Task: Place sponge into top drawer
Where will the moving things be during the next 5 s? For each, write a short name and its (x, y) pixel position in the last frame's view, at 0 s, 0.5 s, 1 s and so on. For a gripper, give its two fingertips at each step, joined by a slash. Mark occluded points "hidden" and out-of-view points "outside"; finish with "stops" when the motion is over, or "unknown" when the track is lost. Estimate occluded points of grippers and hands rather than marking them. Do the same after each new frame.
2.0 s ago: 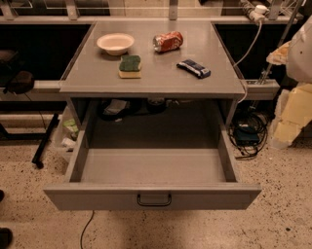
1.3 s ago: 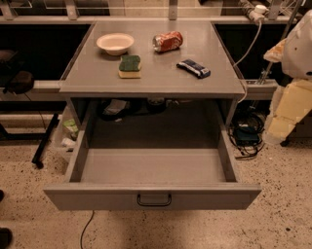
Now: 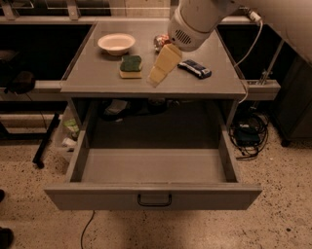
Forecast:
green and yellow sponge: (131, 67) (131, 67) (131, 67) (131, 67) (131, 67) (131, 67) (131, 67) (132, 64) (131, 63) (139, 60) (145, 57)
robot gripper with yellow fingers: (152, 84)/(171, 30) (150, 85)/(169, 32) (146, 82)/(165, 35) (140, 78)/(161, 38) (134, 74)/(156, 41) (127, 72)/(146, 47) (120, 70)/(136, 53) (122, 68)/(128, 60) (121, 68)/(127, 61) (128, 66)/(135, 59) (134, 66)/(140, 58)

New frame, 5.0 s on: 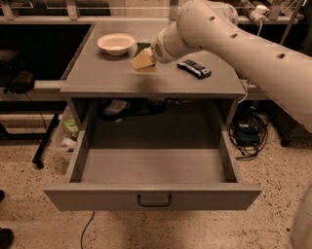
green and yellow sponge: (145, 57) (142, 73) (139, 89) (136, 114) (131, 128) (128, 132) (125, 142) (121, 149) (118, 156) stops
robot gripper with yellow fingers: (134, 66)/(140, 58) (130, 83)/(137, 74) (127, 101)/(134, 91) (125, 125)/(132, 115) (121, 138)/(127, 129) (119, 142)/(125, 133) (117, 153)/(122, 143) (113, 160)/(119, 151) (110, 167)/(116, 158) stops

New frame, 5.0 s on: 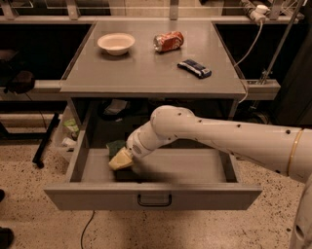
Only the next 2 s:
green and yellow sponge: (120, 155) (122, 160) stops
robot gripper with yellow fingers: (112, 166)/(117, 156) (113, 170)/(128, 144) (122, 165)/(141, 131) (136, 155)/(155, 117) (149, 145)/(170, 103)

